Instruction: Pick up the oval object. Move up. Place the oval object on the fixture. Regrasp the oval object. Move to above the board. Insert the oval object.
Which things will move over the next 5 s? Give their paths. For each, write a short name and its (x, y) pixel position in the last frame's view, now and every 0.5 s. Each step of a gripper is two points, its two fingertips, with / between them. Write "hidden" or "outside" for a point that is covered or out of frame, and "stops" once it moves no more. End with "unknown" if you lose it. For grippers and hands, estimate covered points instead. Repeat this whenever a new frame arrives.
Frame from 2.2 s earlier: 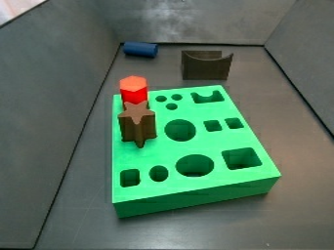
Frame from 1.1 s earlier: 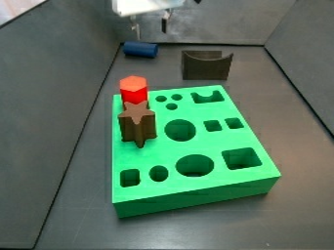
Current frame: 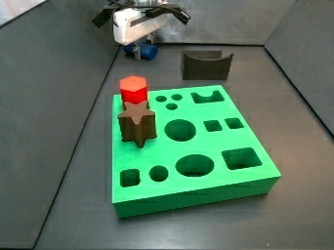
blue oval peg: (140, 51) (142, 49) (142, 47) (141, 36) (141, 21) hidden (150, 1) (161, 5) (180, 12) (191, 12) (199, 9)
gripper: (148, 53)/(141, 57) (149, 50)/(143, 55) (149, 52)/(142, 57) (149, 40)/(142, 44) (149, 25)/(142, 29) (148, 5)/(140, 8) outside/(143, 3) (171, 13)/(158, 15) (189, 21)/(174, 23) (207, 13)/(191, 14) (221, 8)/(204, 9)

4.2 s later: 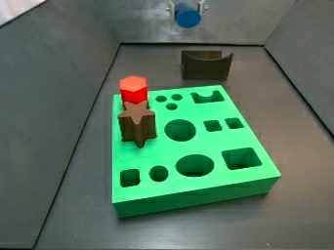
blue oval peg: (187, 15) (194, 11) (202, 7) (209, 4) (208, 29) (207, 51) (207, 58) stops
gripper: (195, 23)/(179, 24) (213, 9)/(197, 10) (221, 7)/(205, 8) (222, 7)/(205, 7) (217, 35)/(203, 35) (215, 59)/(202, 59) (225, 59)/(194, 58) (230, 34)/(197, 33) (236, 16)/(200, 13) (240, 2)/outside (238, 3)/outside

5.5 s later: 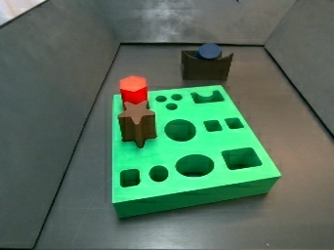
blue oval peg: (207, 58) (207, 58) (207, 58) (207, 58) (207, 58) (207, 58) (207, 58) (207, 58) (205, 51) (206, 17) (205, 1)
gripper: (237, 2)/outside outside outside outside (227, 7)/(192, 5) (222, 33)/(190, 34) (220, 52)/(189, 53) (220, 56)/(191, 56) (212, 48)/(198, 48) (215, 22)/(200, 23) outside

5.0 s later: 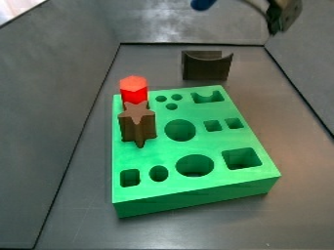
blue oval peg: (205, 1) hidden hidden hidden hidden hidden hidden (208, 37) (202, 80) (197, 121) (194, 139)
gripper: outside outside outside outside outside outside outside (232, 10)/(195, 9) (221, 76)/(186, 76) (211, 120)/(180, 121) (205, 137)/(175, 138)

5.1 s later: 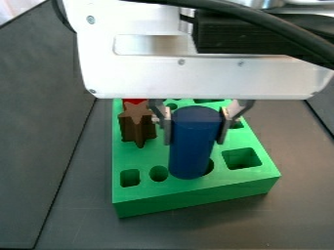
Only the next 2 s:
blue oval peg: (194, 141) (199, 141) (205, 140) (195, 141) (189, 141)
green board with shaped holes: (188, 150) (188, 150) (188, 150) (183, 150) (180, 149)
gripper: (208, 139)/(178, 140) (214, 139)/(184, 139) (220, 136)/(191, 137) (220, 134)/(190, 135) (203, 140)/(175, 141)

